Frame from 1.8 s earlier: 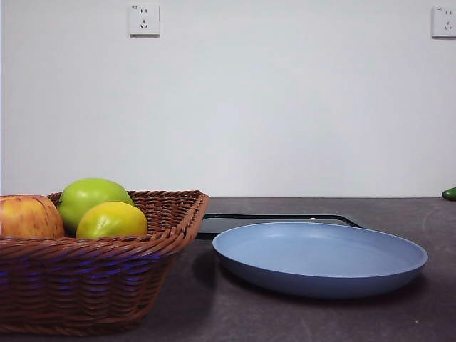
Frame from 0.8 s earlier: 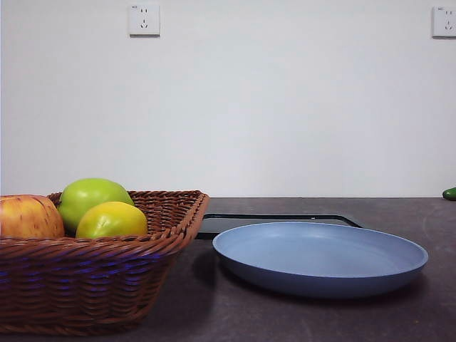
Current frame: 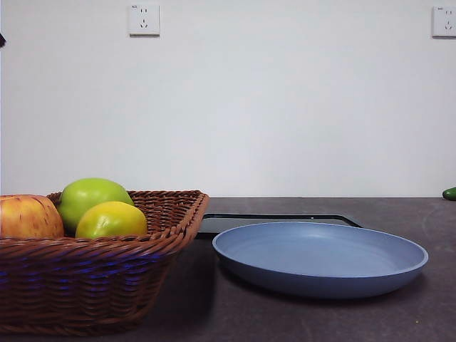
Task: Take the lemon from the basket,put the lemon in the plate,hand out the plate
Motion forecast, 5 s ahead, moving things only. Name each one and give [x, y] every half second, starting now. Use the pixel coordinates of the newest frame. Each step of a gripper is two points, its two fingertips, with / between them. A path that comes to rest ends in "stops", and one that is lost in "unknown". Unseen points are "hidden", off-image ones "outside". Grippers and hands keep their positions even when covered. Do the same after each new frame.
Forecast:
yellow lemon: [112, 227] [112, 227] [112, 227] [112, 227] [112, 227] [112, 227] [119, 217] [186, 160] [285, 105] [300, 140] [301, 160]
blue plate: [320, 259] [320, 259] [323, 258] [329, 235] [340, 151] [343, 140] [348, 148] [343, 161] [321, 167] [318, 171] [313, 184]
left gripper: [4, 43]/[30, 0] [19, 53]/[49, 12] [18, 60]/[49, 19] [26, 69]/[61, 25] [60, 124]/[109, 81] [75, 206]/[137, 191] [93, 215]/[152, 215] [163, 159]/[220, 157] [260, 112]/[321, 103] [266, 124]/[327, 113] [256, 81]/[315, 55]
right gripper: outside [405, 211]/[441, 229] [404, 227]/[428, 239] [406, 227]/[414, 231] [417, 147]/[425, 153] [421, 137]/[429, 143] [428, 141]/[435, 147] [424, 154]/[431, 160] [405, 164]/[412, 170] [404, 166]/[410, 171] [390, 176]/[395, 180]

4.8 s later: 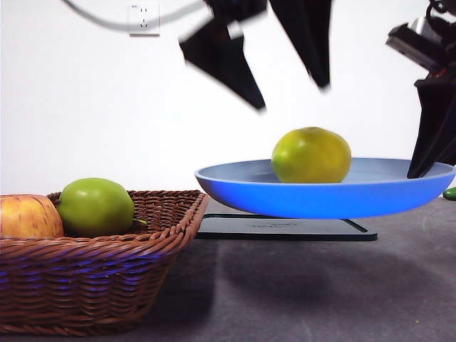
yellow lemon: [311, 157] [284, 165] [276, 201] stops
blue plate: [326, 187] [291, 181] [281, 214] stops
left gripper: [262, 108]/[325, 88] [245, 35]/[299, 0] [249, 33]/[300, 0] [253, 26]/[286, 9] [210, 45]/[213, 43] [127, 31]/[131, 28] [44, 33]/[48, 27] [45, 30]/[48, 23] outside outside outside
right gripper: [410, 177]/[417, 182] [354, 174]/[359, 179] [336, 209]/[341, 213] [355, 167]/[368, 173] [375, 68]/[378, 69] outside [406, 51]/[410, 59] [407, 48]/[411, 56] stops

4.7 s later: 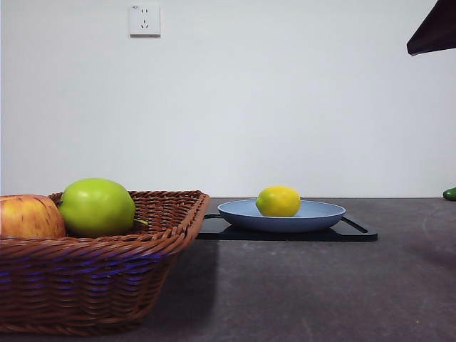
right gripper: [407, 47]/[411, 55] [407, 47]/[411, 55] [407, 47]/[411, 55] [416, 41]/[421, 48] outside outside outside outside outside outside outside

